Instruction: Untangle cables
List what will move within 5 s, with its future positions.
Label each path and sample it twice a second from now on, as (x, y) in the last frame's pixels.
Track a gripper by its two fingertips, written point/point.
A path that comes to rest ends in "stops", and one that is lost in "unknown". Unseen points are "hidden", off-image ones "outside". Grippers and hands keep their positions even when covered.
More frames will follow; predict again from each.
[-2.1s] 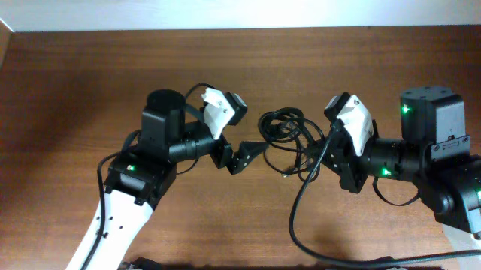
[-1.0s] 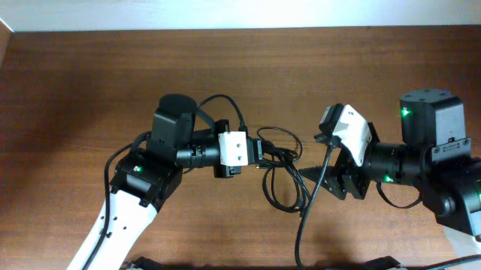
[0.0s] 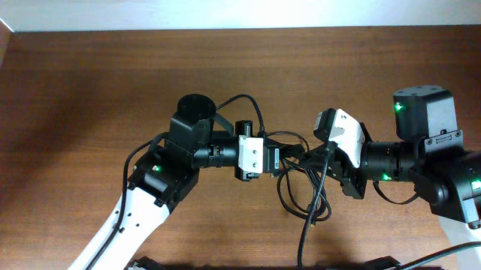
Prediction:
black cable with large plugs: (301, 178) (301, 179) (302, 182) (295, 178) (287, 169) (281, 159) (278, 151) (286, 152) (298, 156) (313, 164) (313, 165)
short thin black cable: (298, 170) (298, 172) (298, 174) (293, 173) (285, 168) (276, 161) (267, 148) (263, 151) (258, 163) (254, 173) (254, 173)
long black cable: (304, 186) (303, 188) (304, 191) (294, 191) (286, 187) (279, 179) (281, 171) (287, 171) (292, 177) (292, 190) (292, 190)
robot's left gripper: (293, 150)/(293, 151) (272, 122)/(285, 166) (281, 125)/(293, 166) (267, 116)/(291, 141) (270, 125)/(294, 145) (254, 122)/(281, 136) (217, 110)/(238, 114) (211, 105)/(243, 128) (176, 106)/(214, 124) (193, 110)/(229, 130) (193, 113)/(228, 133)
robot's right gripper: (302, 160)/(302, 160) (308, 164)/(308, 163) (308, 164)/(308, 164) (304, 167)/(304, 166) (301, 163)/(301, 163) (300, 156)/(300, 156) (306, 148)/(306, 147) (314, 125)/(315, 125) (312, 119)/(341, 109) (310, 145)/(348, 135) (304, 163)/(329, 156)

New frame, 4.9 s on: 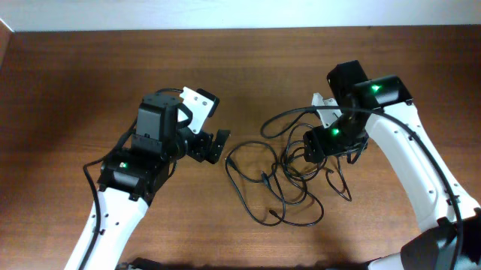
black cable with large plugs: (313, 165) (314, 164) (311, 145) (302, 99) (298, 89) (296, 89) (307, 92) (331, 94) (334, 113) (305, 100) (294, 95)
short thin black cable: (254, 173) (255, 173) (256, 169) (256, 161) (254, 156) (252, 152) (252, 143) (218, 135) (213, 140) stops
long black cable: (292, 190) (293, 191) (286, 183) (267, 162) (260, 157) (257, 157) (254, 156) (239, 159) (272, 159) (264, 158) (259, 165)
robot's left gripper: (193, 113)/(228, 133) (191, 113)/(227, 132) (186, 115)/(223, 130) (222, 110)/(249, 140) (253, 113)/(266, 143) (254, 126)/(261, 135) (252, 122)/(252, 122) (212, 105)/(212, 107) (203, 103)/(204, 106) (229, 105)/(233, 120) (237, 117)/(246, 125)
robot's right gripper: (307, 159)/(333, 152) (303, 168)/(303, 168) (319, 84)/(319, 84) (320, 53)/(320, 53) (311, 49)/(312, 49) (307, 50)/(307, 50) (336, 61)/(336, 61) (365, 67)/(366, 67) (366, 65)/(366, 65) (319, 51)/(319, 51) (309, 40)/(309, 40)

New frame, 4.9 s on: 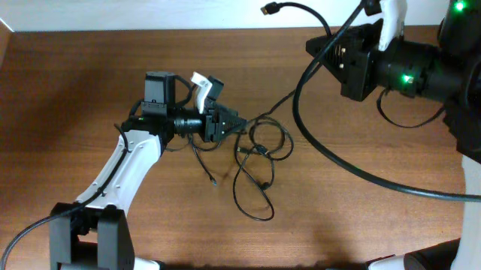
black cable with large plugs: (295, 94) (289, 97) (290, 97) (289, 96) (285, 94) (278, 92) (279, 97) (278, 102) (273, 102) (205, 95) (198, 95)
long black cable: (259, 165) (259, 164) (258, 165) (257, 165) (255, 164) (254, 164) (255, 164) (254, 165) (253, 166) (242, 158) (237, 156)
robot's left gripper: (238, 115)/(246, 123) (239, 117)/(248, 129) (255, 127)/(258, 133) (256, 130)/(256, 130) (238, 122)/(238, 122) (216, 120)/(235, 131) (244, 127)/(253, 149) (243, 99)/(258, 136) (252, 117)/(252, 117) (183, 72)/(183, 72) (162, 36)/(162, 36)
robot's right gripper: (309, 45)/(309, 45) (315, 31)/(315, 31) (312, 32)/(312, 32) (317, 30)/(317, 30) (320, 35)/(320, 35) (316, 7)/(316, 7) (313, 27)/(313, 27) (303, 54)/(303, 54) (306, 53)/(306, 53) (318, 97)/(362, 79) (278, 125)/(294, 99)

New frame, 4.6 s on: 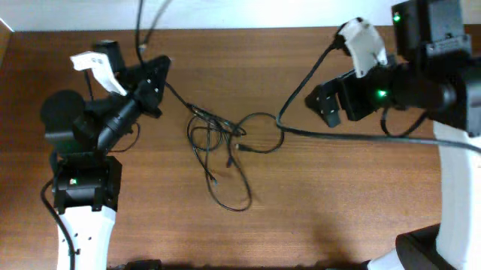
black cable with large plugs: (188, 94) (201, 96) (214, 97) (204, 99) (194, 101) (169, 101) (189, 104) (163, 103) (103, 105) (79, 135) (84, 149)
long black cable: (239, 156) (236, 156) (233, 156) (231, 156) (228, 156) (226, 156) (223, 158) stops
robot's left gripper: (167, 60)/(167, 60) (179, 35)/(179, 35) (208, 62)/(208, 62) (170, 64)/(170, 64) (177, 72)/(177, 72) (124, 34)/(124, 34) outside (141, 25)/(141, 25) (68, 81)/(68, 81) (15, 133)/(48, 111) outside/(35, 71)
robot's right gripper: (308, 102)/(347, 81) (271, 127)/(286, 99) (267, 132)/(281, 107) (270, 124)/(289, 102) (260, 118)/(279, 97) (276, 107)/(300, 92) (273, 110)/(294, 92) (274, 112)/(294, 95) stops

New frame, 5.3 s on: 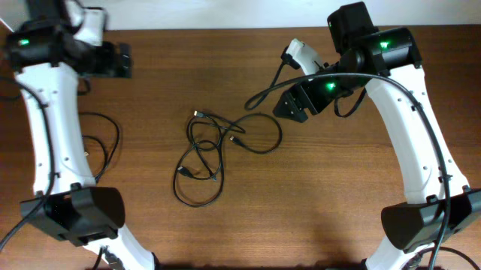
short thin black cable: (211, 137) (211, 137) (210, 138) (228, 97) (217, 56) (178, 53) (167, 69) (169, 76) (167, 73) stops
robot's left gripper: (93, 62)/(135, 64) (174, 101)/(192, 125) (205, 114)/(213, 140) (224, 118)/(224, 118) outside (146, 3)/(146, 3) (162, 43)/(162, 43) (141, 53)/(175, 60) (121, 38)/(158, 56) (187, 106)/(214, 123) (224, 139)/(255, 150)
robot's right gripper: (275, 112)/(295, 95) (318, 84)/(344, 84) (318, 88)/(344, 87) (318, 90)/(344, 89) (318, 91)/(344, 90) (319, 93)/(344, 92) (319, 94)/(344, 94) stops

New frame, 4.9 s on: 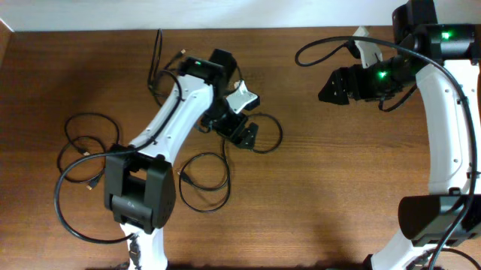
long black cable: (226, 164) (230, 162) (234, 159) (238, 157) (204, 137) (167, 119) (128, 109) (79, 119) (30, 159) (16, 186) (20, 195)
robot's left gripper: (227, 134)/(254, 148) (218, 174)/(252, 175) (231, 168)/(237, 168) (235, 169)/(235, 169) (211, 143)/(211, 143) (161, 118)/(161, 118) (124, 102)/(124, 102) (68, 118)/(68, 118) (8, 162)/(8, 162) outside outside
robot's right gripper: (320, 97)/(347, 95) (321, 98)/(347, 96) (321, 99)/(347, 97) (321, 103)/(348, 101) (323, 106)/(352, 105) stops

